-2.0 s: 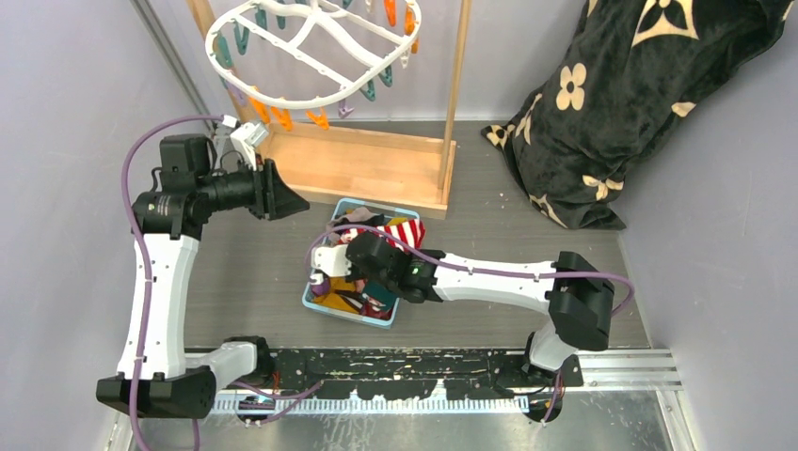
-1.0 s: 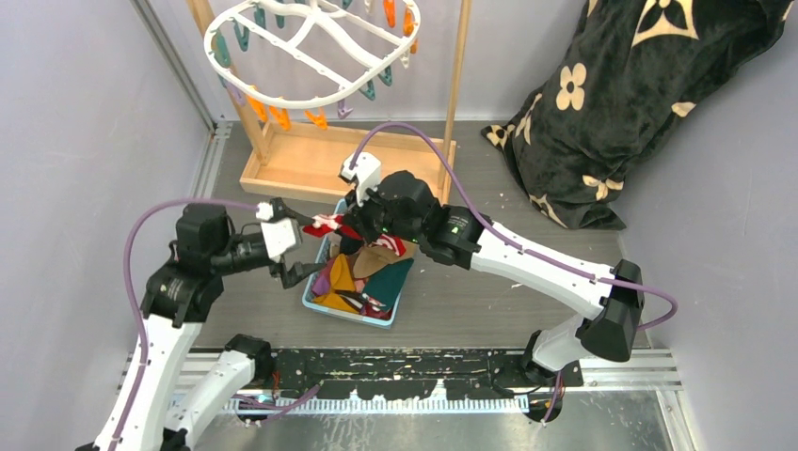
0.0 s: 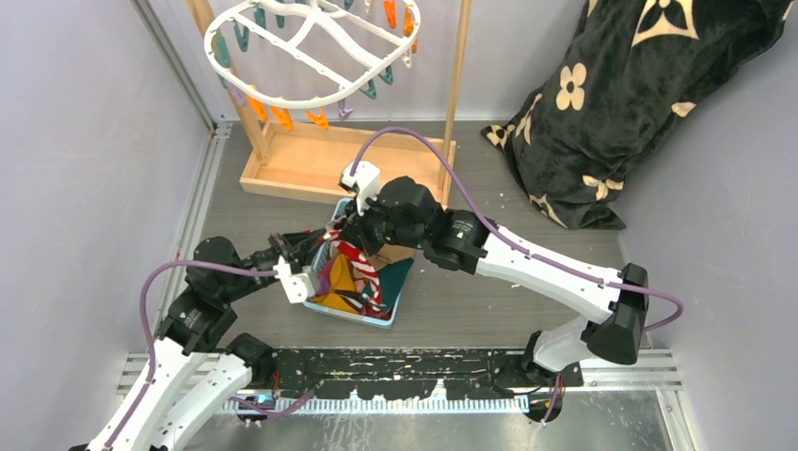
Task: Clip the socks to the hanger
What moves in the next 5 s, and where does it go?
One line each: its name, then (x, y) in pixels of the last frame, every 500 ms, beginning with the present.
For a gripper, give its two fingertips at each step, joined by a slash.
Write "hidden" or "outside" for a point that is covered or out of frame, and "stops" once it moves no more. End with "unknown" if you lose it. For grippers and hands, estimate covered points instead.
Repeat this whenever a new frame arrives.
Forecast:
red and white striped sock: (358, 268) (360, 278) (360, 285) (356, 289) (347, 290) stops
robot's left gripper: (327, 231)/(328, 233) (335, 238)/(336, 244) (331, 223)/(341, 246) (294, 190)/(324, 217) (253, 157)/(282, 162) (267, 154)/(292, 159) (264, 128)/(279, 125) (263, 121)/(278, 116) stops
robot's right gripper: (343, 232)/(343, 232) (349, 254)/(349, 254) (367, 260)/(367, 260) (366, 242)/(384, 231) (335, 184)/(355, 170) (316, 173)/(335, 158) (317, 150)/(333, 140) (288, 154)/(307, 141) (279, 141)/(299, 128) (289, 128)/(309, 118) (279, 127)/(297, 116)

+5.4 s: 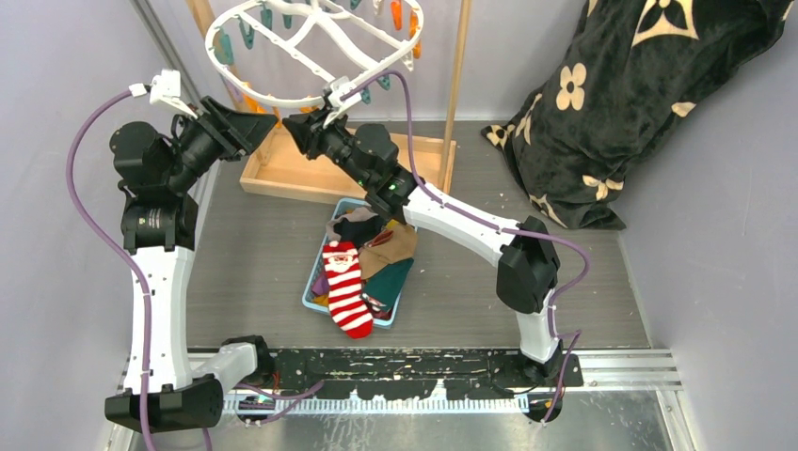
robot's left gripper: (262, 119)/(274, 115) (260, 124)/(273, 119) (253, 121)/(267, 115) (242, 117)/(258, 111) (242, 118)/(259, 113) (243, 120)/(259, 115) (243, 121)/(259, 115) (243, 121)/(259, 116) (254, 119)/(268, 112) (266, 113)/(278, 106) (273, 108)/(281, 103)
robot's right gripper: (283, 120)/(288, 117) (270, 139)/(289, 126) (267, 130)/(292, 117) (266, 133)/(289, 122) (268, 129)/(287, 119) (265, 121)/(283, 112) (265, 120)/(280, 111) stops

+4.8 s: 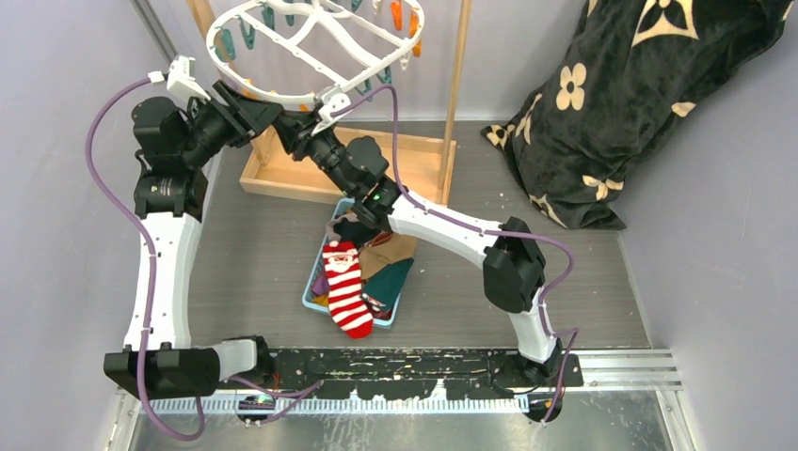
red and white striped sock: (347, 290) (347, 290) (347, 290) (347, 290) (347, 290) (347, 290) (347, 281) (349, 265) (350, 248) (353, 263) (357, 285)
orange clip: (271, 111) (271, 110) (281, 117) (285, 121) stops
robot's right gripper: (268, 117)/(275, 113) (269, 117)/(276, 113) (272, 147)/(292, 133) (337, 220)/(357, 203) (351, 303)/(365, 277) (308, 260)/(329, 242) (322, 263)/(332, 251) (334, 250)/(334, 250) (347, 214)/(347, 214) (360, 245)/(363, 244) (363, 266)/(377, 259)

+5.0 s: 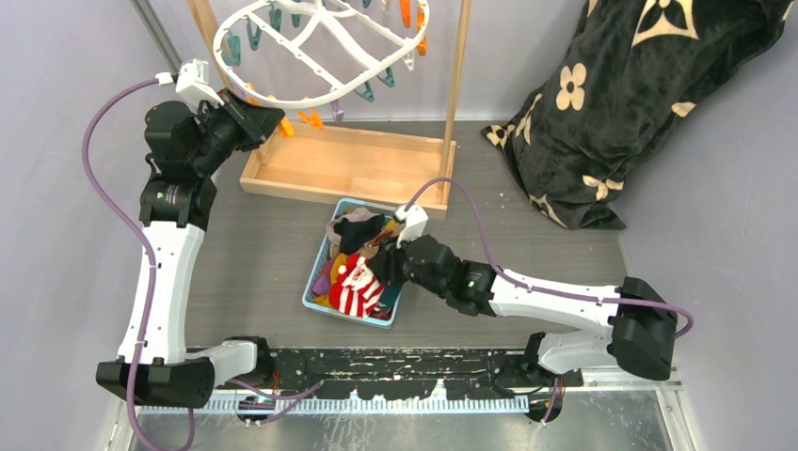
red and white striped sock: (357, 285) (357, 282) (356, 281) (350, 271) (326, 247) (305, 207) (309, 195) (308, 188) (304, 180) stops
robot's right gripper: (367, 262)/(380, 257) (341, 293)/(354, 268) (352, 286)/(356, 266) (348, 254)/(348, 253) (325, 198)/(325, 197) (299, 164)/(299, 164) (300, 145)/(300, 145) (299, 145)/(299, 145) (295, 138)/(295, 138) (294, 134)/(295, 134) (296, 129)/(296, 129)

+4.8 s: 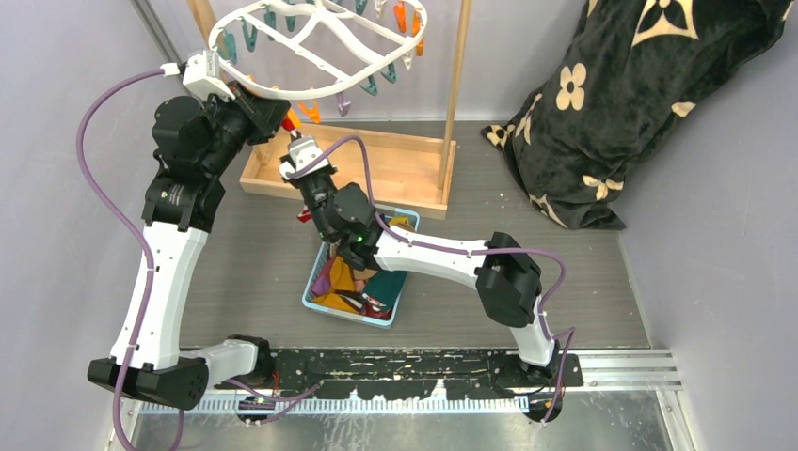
red and white striped sock: (303, 174) (304, 172) (304, 172) (310, 166) (315, 160) (320, 157) (311, 170) (324, 169) stops
orange clip: (291, 117) (291, 116) (288, 115) (293, 116) (298, 118) (303, 120) (299, 121) (303, 121) (304, 122) (307, 122) (296, 120)
orange clip: (311, 111) (309, 108) (315, 107) (322, 111) (328, 116) (335, 120) (334, 117) (340, 118) (336, 118) (335, 116) (325, 121)
robot's left gripper: (283, 103)/(286, 102) (278, 103)/(289, 101) (272, 105)/(293, 100) (263, 109)/(284, 103) (258, 115)/(282, 109) (275, 127)/(291, 125) (291, 133)/(304, 131) stops
robot's right gripper: (294, 131)/(295, 131) (295, 129)/(296, 129) (291, 131)/(295, 129) (309, 146)/(333, 135) (320, 118)/(343, 110) (332, 128)/(353, 118) (328, 125)/(348, 115) (328, 127)/(346, 116) (333, 127)/(347, 116) (327, 124)/(336, 116) (325, 126)/(332, 120)

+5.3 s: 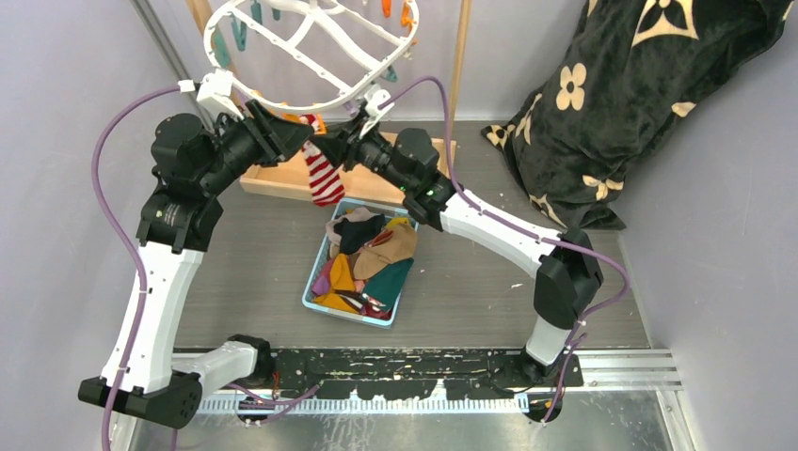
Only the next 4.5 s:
red and white striped sock: (322, 166) (283, 162) (279, 165) (285, 165) (291, 160) (277, 167) (275, 171) (291, 152) (291, 152) (285, 160)
white round clip hanger: (312, 44) (333, 41) (322, 39) stops
orange clip: (291, 120) (282, 118) (275, 116) stops
orange clip: (319, 123) (307, 125) (303, 123) (300, 125) (297, 126) (296, 124) (295, 123) (292, 120) (297, 116) (302, 117)
robot's left gripper: (301, 129)/(312, 126) (289, 123)/(302, 120) (282, 121)/(293, 118) (291, 119)/(295, 117) (287, 114)/(290, 113) (287, 113)/(290, 112) (286, 112)/(289, 111) (284, 110)/(286, 109) (282, 110)/(286, 108) (272, 121)/(303, 108)
robot's right gripper: (311, 137)/(318, 131) (298, 137)/(306, 130) (295, 135)/(303, 128) (292, 137)/(301, 130) (299, 155)/(316, 141) (308, 133)/(317, 122) (294, 142)/(301, 133) (289, 136)/(294, 130) stops

